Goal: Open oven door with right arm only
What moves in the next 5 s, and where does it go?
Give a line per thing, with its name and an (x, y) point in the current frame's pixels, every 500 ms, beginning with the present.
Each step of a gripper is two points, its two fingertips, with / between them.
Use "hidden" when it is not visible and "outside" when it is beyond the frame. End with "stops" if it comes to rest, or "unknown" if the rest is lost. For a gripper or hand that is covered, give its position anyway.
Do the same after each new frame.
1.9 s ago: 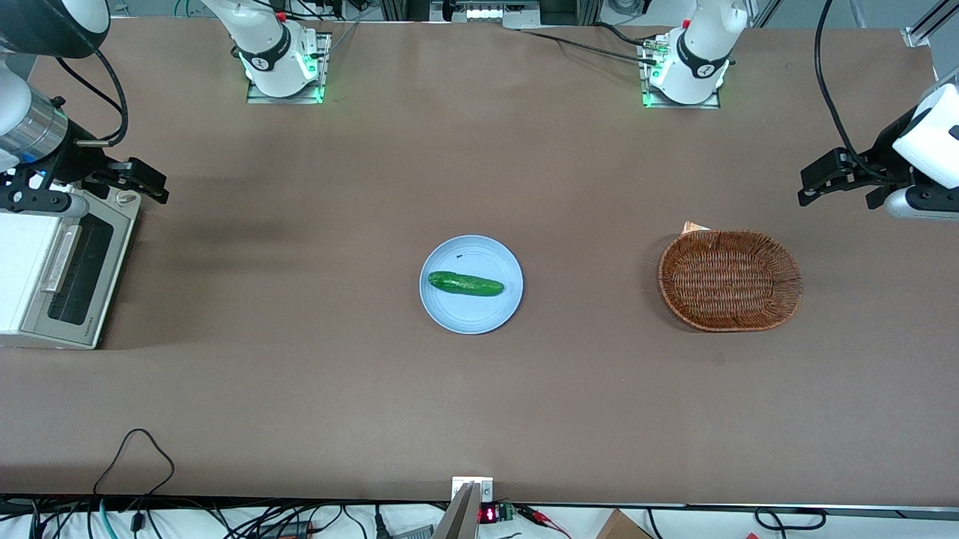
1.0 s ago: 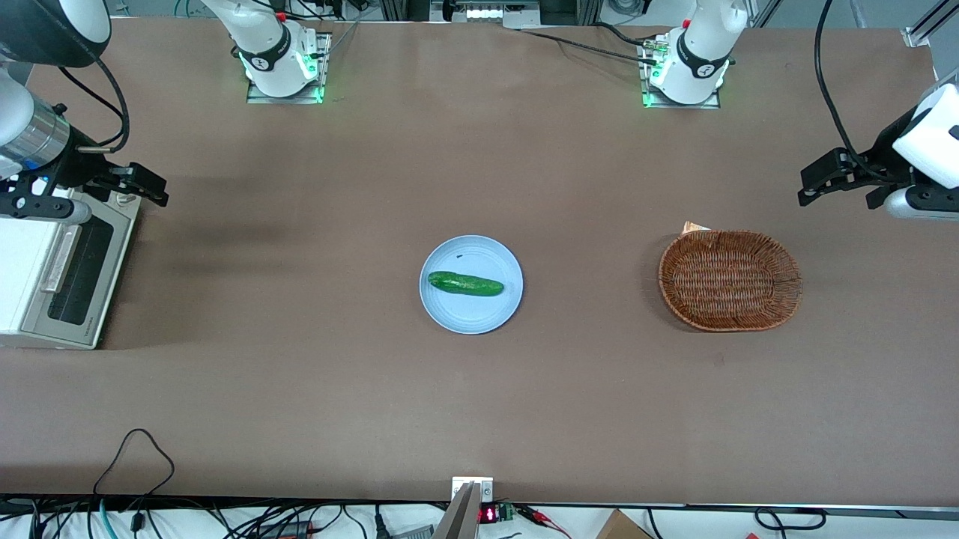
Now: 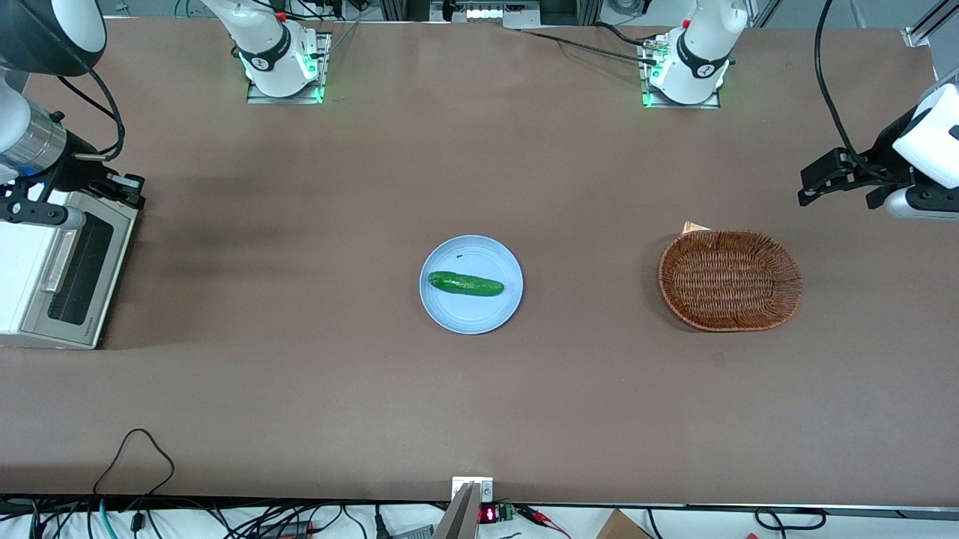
toaster oven door with glass window: (78, 271) (78, 271) (78, 271) (78, 271) (78, 271) (78, 271) (78, 271) (82, 271) (84, 271) (91, 271) (102, 272)
left gripper: (142, 207)/(142, 189) (129, 221)/(128, 208) (95, 250)/(96, 238) (69, 257)/(71, 246) (63, 261)/(64, 250) (63, 262)/(65, 252) (64, 264)/(66, 253) (71, 264)/(72, 253) (73, 264)/(75, 253) (87, 265)/(89, 254) (106, 268)/(108, 257)

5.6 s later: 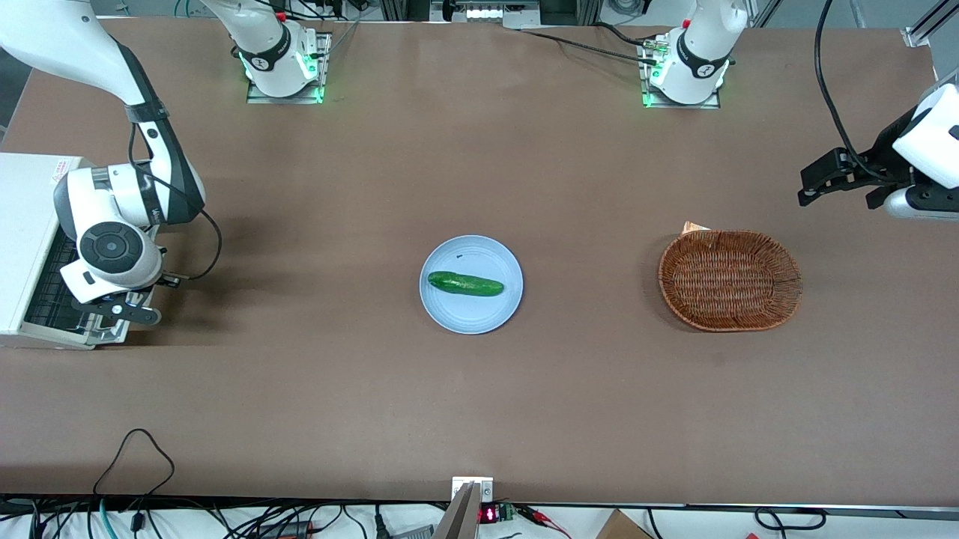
toaster oven door with glass window: (117, 274) (127, 277) (137, 280) (143, 283) stops
left gripper: (130, 271)/(132, 260) (148, 277)/(150, 266) (164, 282)/(166, 271) (173, 286)/(174, 276) (177, 289)/(178, 279) (182, 289)/(185, 279) (191, 283)/(193, 272) (190, 260)/(192, 246) (183, 231)/(183, 215) (170, 210)/(167, 192) (161, 203)/(159, 183)

